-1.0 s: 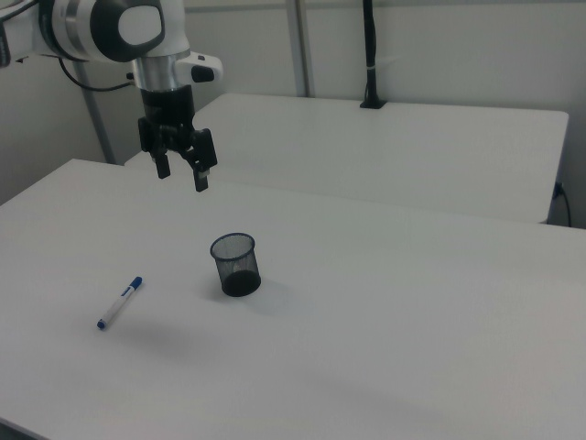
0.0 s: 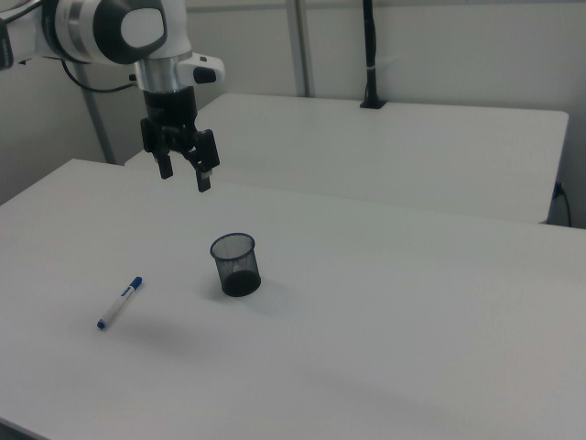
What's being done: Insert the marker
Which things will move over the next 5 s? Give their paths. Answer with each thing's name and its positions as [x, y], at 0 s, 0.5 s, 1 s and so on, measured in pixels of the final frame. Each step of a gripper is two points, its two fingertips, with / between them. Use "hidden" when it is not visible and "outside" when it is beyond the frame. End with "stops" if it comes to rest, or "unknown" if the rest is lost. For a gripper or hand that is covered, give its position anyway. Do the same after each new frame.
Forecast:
blue and white marker: [120, 302] [120, 302] [120, 302] [120, 302] [120, 302] [120, 302] [121, 302] [121, 302] [124, 266] [165, 229] [211, 192]
gripper: [205, 190]/[171, 178] [207, 196]/[173, 184] [205, 200]/[170, 191] [187, 222]/[151, 216] [156, 249]/[120, 247] [142, 275]/[111, 274] [138, 292]/[120, 291] [132, 292]/[125, 292] [135, 258]/[129, 258] [177, 192]/[170, 191] [223, 174]/[217, 173]

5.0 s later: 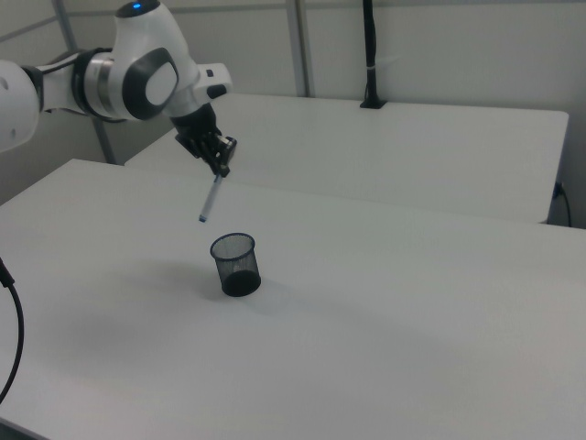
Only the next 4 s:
blue and white marker: [214, 190] [231, 206] [239, 222] [239, 238] [239, 254] stops
gripper: [226, 174]/[220, 172] [243, 187]/[237, 186] [256, 206]/[250, 205] [260, 212]/[249, 209] [263, 205]/[241, 200] [219, 201]/[187, 192] [195, 200]/[159, 190] [201, 199]/[165, 188] [202, 196]/[166, 186]

